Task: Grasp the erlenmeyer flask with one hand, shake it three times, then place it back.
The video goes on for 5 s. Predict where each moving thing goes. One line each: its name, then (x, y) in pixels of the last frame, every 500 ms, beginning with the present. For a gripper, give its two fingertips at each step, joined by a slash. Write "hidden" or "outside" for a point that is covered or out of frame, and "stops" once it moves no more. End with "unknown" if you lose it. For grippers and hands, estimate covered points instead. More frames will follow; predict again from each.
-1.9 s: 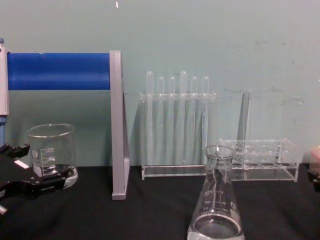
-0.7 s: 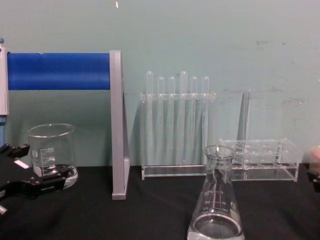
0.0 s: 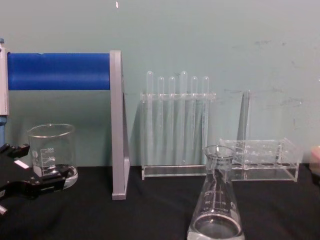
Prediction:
glass erlenmeyer flask: (217, 200) (217, 200) (217, 200) (217, 200) (217, 200) (217, 200) (217, 200) (217, 200) (219, 195) (218, 177) (217, 158)
robot's right gripper: (316, 173)/outside (300, 190)/outside (254, 199)/(289, 178) (221, 192)/(255, 172) (200, 180)/(234, 162) (188, 170)/(222, 153) (188, 169)/(222, 153) (194, 165)/(215, 156) (198, 164)/(213, 157) (194, 136)/(209, 130) (196, 109)/(212, 103)

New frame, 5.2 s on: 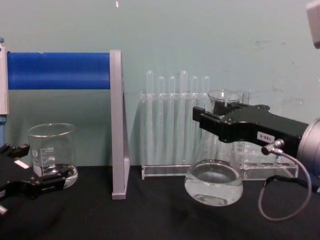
glass erlenmeyer flask: (217, 151) (184, 161) (150, 173) (171, 163) (225, 143) (245, 137) (244, 137) (187, 149) (153, 166) (186, 155) (211, 147)
robot's right gripper: (197, 110)/(213, 104) (165, 113)/(182, 107) (116, 125)/(135, 118) (145, 117)/(163, 111) (209, 101)/(226, 96) (246, 94)/(263, 90) (224, 97)/(241, 93) (167, 105)/(184, 100) (130, 116)/(148, 110) (145, 113)/(162, 107) (205, 104)/(222, 99)

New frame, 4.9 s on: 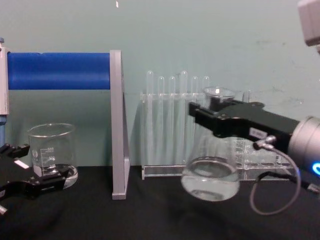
glass erlenmeyer flask: (213, 147) (207, 149) (201, 151) (195, 154) (189, 154) (183, 155) (214, 148) (260, 139) (265, 140) (242, 146) (229, 154)
robot's right gripper: (194, 105)/(211, 100) (240, 102)/(256, 97) (235, 105)/(252, 100) (178, 110)/(195, 105) (139, 118)/(157, 112) (142, 117)/(160, 110) (196, 102)/(213, 97) (247, 100)/(264, 95) (254, 101)/(271, 97) (222, 106)/(239, 101) (202, 109)/(218, 104)

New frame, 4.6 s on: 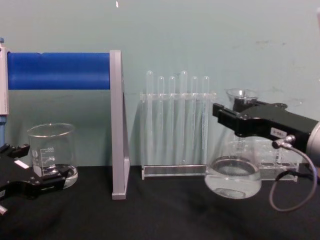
glass erlenmeyer flask: (235, 147) (227, 155) (219, 163) (215, 180) (213, 192) (213, 198) stops
robot's right gripper: (216, 106)/(232, 102) (201, 110)/(218, 105) (197, 122)/(213, 116) (194, 141)/(209, 135) (191, 154)/(207, 147) (191, 160)/(206, 153) (191, 164)/(206, 157) (189, 164)/(207, 156) (182, 168)/(215, 152) (182, 168)/(216, 152) (193, 176)/(228, 159)

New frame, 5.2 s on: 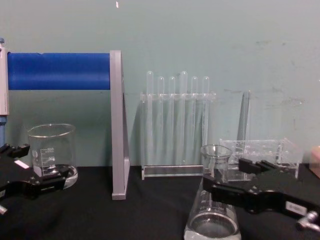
robot's right gripper: (206, 179)/(241, 162) (240, 192)/(275, 171) (274, 163)/(313, 150) (271, 151)/(310, 141) (267, 157)/(305, 146) stops

